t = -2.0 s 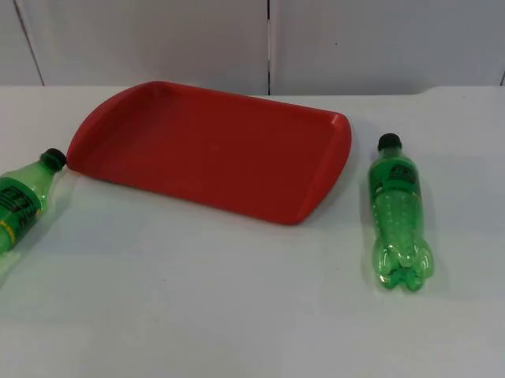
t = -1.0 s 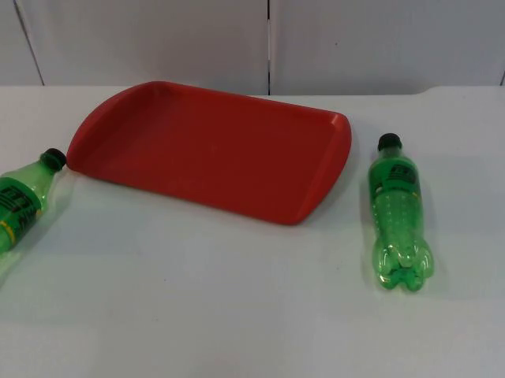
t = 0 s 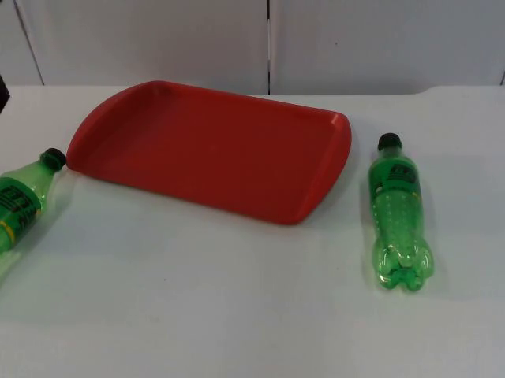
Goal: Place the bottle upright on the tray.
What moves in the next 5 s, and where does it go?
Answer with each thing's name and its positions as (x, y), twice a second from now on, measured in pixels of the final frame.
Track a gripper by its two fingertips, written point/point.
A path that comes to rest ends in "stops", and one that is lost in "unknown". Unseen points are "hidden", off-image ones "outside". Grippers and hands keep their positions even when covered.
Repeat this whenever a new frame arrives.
left black gripper: (0, 113)/(0, 91) (24, 132)/(0, 111) (54, 191)/(0, 167) (50, 187)/(0, 167) (53, 192)/(0, 170) (55, 197)/(0, 175) (52, 205)/(0, 181) (48, 206)/(0, 183) (43, 207)/(0, 185) (38, 209)/(0, 188) (32, 215)/(0, 195)

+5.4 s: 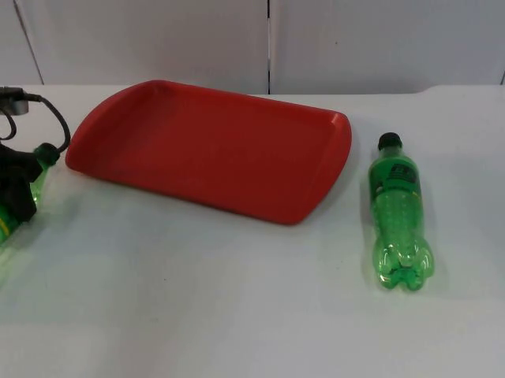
green plastic soda bottle: (3, 213) hidden hidden hidden hidden hidden hidden hidden hidden (162, 4) (193, 35)
left black gripper: (27, 220)/(0, 200) outside outside outside outside outside outside outside outside outside (226, 17)/(210, 0)

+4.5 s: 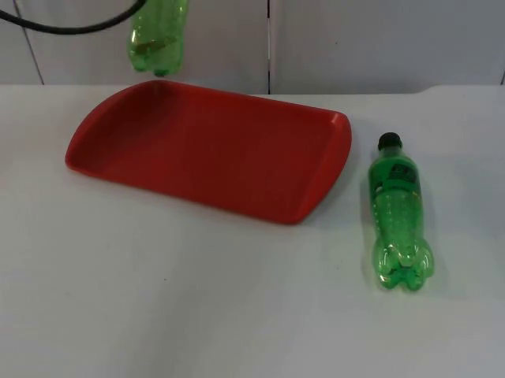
green plastic soda bottle: (162, 4) (193, 35) (201, 62) (203, 72) (191, 73) (172, 74) (153, 75) stops
left black gripper: outside (226, 17)/(210, 0) (229, 45)/(212, 25) (230, 58)/(213, 38) (220, 66)/(202, 43) (204, 78)/(183, 50) (187, 90)/(164, 57) (163, 114)/(142, 71) (114, 132)/(98, 98) (109, 128)/(88, 120) (94, 131)/(65, 147)

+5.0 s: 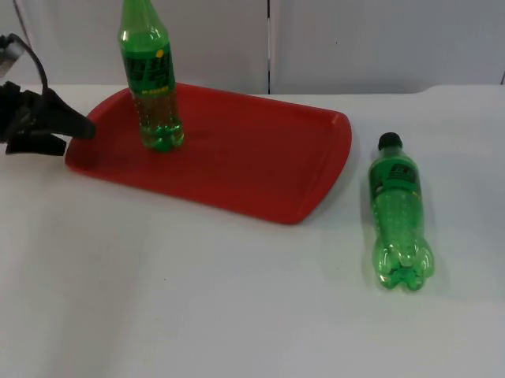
left black gripper: (94, 131)/(65, 147) (66, 89)/(21, 107) outside outside outside outside outside outside outside outside outside

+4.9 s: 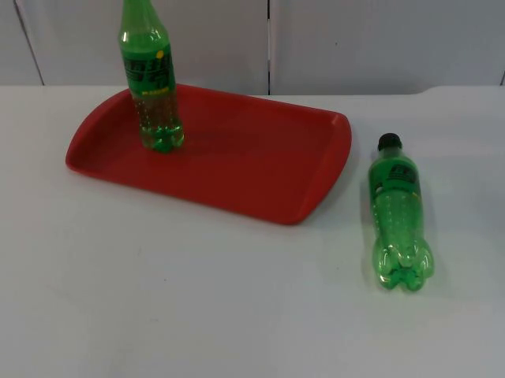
green plastic soda bottle: (398, 215) (398, 215) (398, 215) (398, 215) (398, 215) (398, 215) (398, 215) (398, 215) (398, 215) (403, 210) (409, 164)
right black gripper: outside outside outside outside (470, 28)/(503, 35) (416, 99)/(502, 107) (366, 152)/(458, 162) (358, 171)/(445, 185) (361, 184)/(442, 202) (370, 189)/(433, 201) (376, 192)/(428, 200)

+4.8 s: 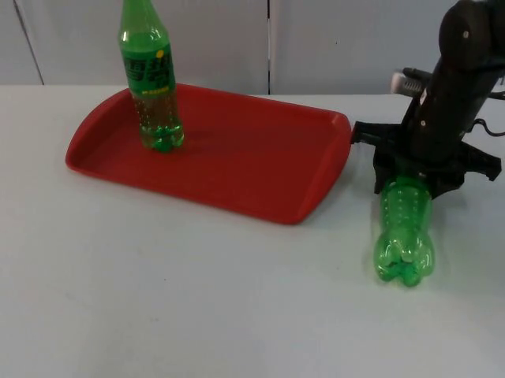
green plastic soda bottle: (406, 206) (415, 101) (427, 13) (431, 0) (407, 0) (374, 0) (339, 1) (304, 18) (271, 43) (271, 68) (272, 72)
right black gripper: (376, 192)/(428, 200) outside outside outside outside outside outside outside (246, 0)/(300, 0) (244, 31)/(296, 30) (245, 37)/(297, 35)

